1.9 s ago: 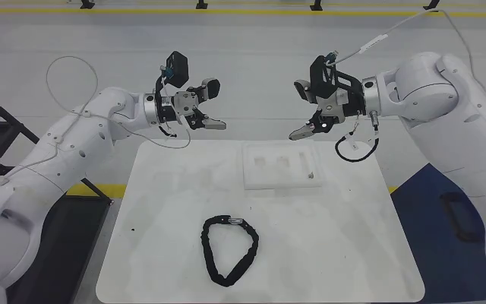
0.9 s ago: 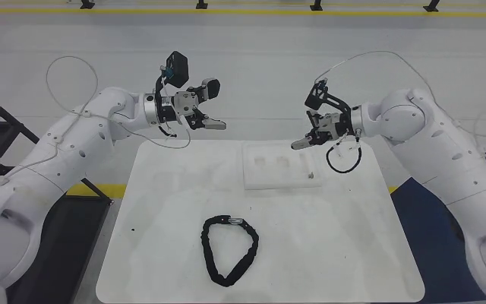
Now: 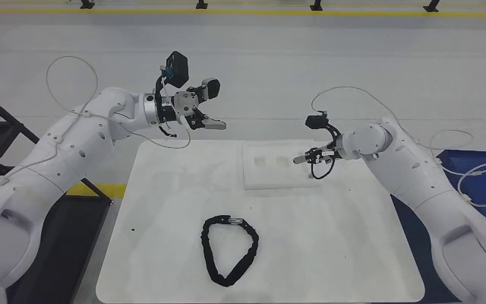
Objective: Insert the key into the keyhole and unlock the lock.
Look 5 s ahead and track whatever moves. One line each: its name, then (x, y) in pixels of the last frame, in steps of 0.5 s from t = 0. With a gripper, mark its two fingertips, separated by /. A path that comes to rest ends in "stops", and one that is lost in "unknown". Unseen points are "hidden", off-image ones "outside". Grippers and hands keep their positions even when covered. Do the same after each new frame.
small silver key: (311, 176) (311, 176) (311, 176) (311, 176) (311, 176) (311, 176) (311, 176) (311, 174) (305, 169) (295, 163) (288, 158)
robot's right gripper: (293, 162)/(321, 157) (290, 170)/(321, 174) (290, 171)/(322, 176) (289, 174)/(322, 174) (289, 181)/(320, 176) (298, 178)/(314, 176) (304, 179)/(313, 178) (310, 178)/(311, 178) (307, 171)/(308, 171) (296, 161)/(297, 161) (286, 158)/(286, 158)

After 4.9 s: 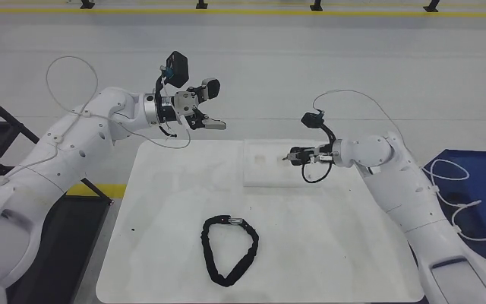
robot's left gripper: (218, 84)/(225, 127) (218, 84)/(225, 127) (218, 84)/(225, 127) (220, 99)/(228, 141) (224, 146)/(224, 189) (227, 175)/(219, 217) (227, 175)/(221, 217) (229, 195)/(224, 237) (233, 201)/(228, 242) (236, 213)/(233, 234) (236, 218)/(236, 221)

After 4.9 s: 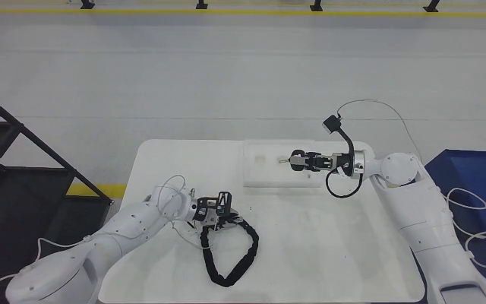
small silver key: (286, 160) (286, 160) (279, 169) (274, 182) (275, 180) (277, 185) (278, 186) (273, 184) stops
black fabric-covered chain lock: (229, 249) (231, 247) (234, 235) (242, 217) (244, 207) (250, 205) (259, 201) stops
robot's left gripper: (237, 215)/(235, 227) (240, 212)/(240, 213) (242, 202)/(242, 203) (248, 193)/(248, 195) (249, 185)/(249, 187) (254, 180)/(255, 182) (263, 183)/(263, 185) (267, 182)/(268, 184) stops
robot's right gripper: (288, 160)/(288, 160) (288, 160)/(288, 160) (280, 168)/(281, 168) (275, 181)/(275, 181) (276, 180)/(276, 180) (279, 183)/(280, 183) (279, 188)/(280, 187) (272, 185)/(273, 185) (270, 179)/(271, 179) stops

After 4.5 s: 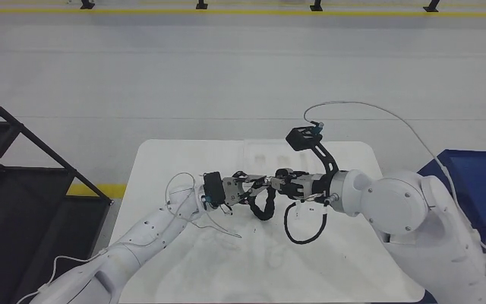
robot's right gripper: (271, 182)/(272, 182) (270, 180)/(271, 180) (271, 180)/(272, 180) (271, 181)/(273, 181) (271, 183)/(272, 183) (267, 184)/(268, 184) (268, 182)/(268, 181) (264, 182)/(268, 181) (252, 184)/(285, 171) (276, 221)/(304, 179) (278, 216)/(305, 173)

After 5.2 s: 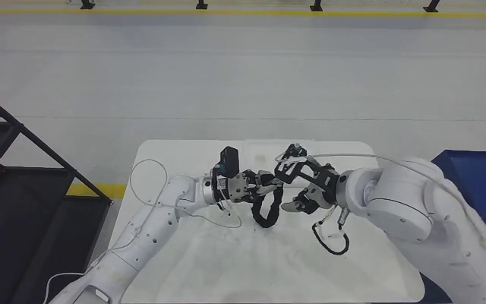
small silver key: (283, 181) hidden hidden hidden hidden hidden hidden (282, 191) (276, 196) (273, 209) (274, 220)
black fabric-covered chain lock: (267, 202) (267, 202) (267, 202) (264, 201) (262, 203) (262, 205) (265, 209) (272, 223) (268, 230) stops
robot's left gripper: (277, 180)/(277, 182) (282, 185)/(282, 186) (279, 181)/(279, 183) (276, 183)/(276, 184) (275, 189)/(275, 191) (275, 193)/(275, 194) (277, 194)/(277, 196) (275, 193)/(275, 194) (263, 197)/(264, 199) (259, 197)/(260, 216) (251, 151)/(252, 194)
robot's right gripper: (282, 212)/(310, 164) (268, 220)/(290, 168) (277, 225)/(291, 168) (287, 218)/(294, 160) (292, 199)/(294, 175) (288, 195)/(288, 187) (277, 190)/(278, 189) (278, 188)/(281, 180) (281, 208)/(302, 160) (281, 212)/(299, 165) (282, 195)/(291, 150)

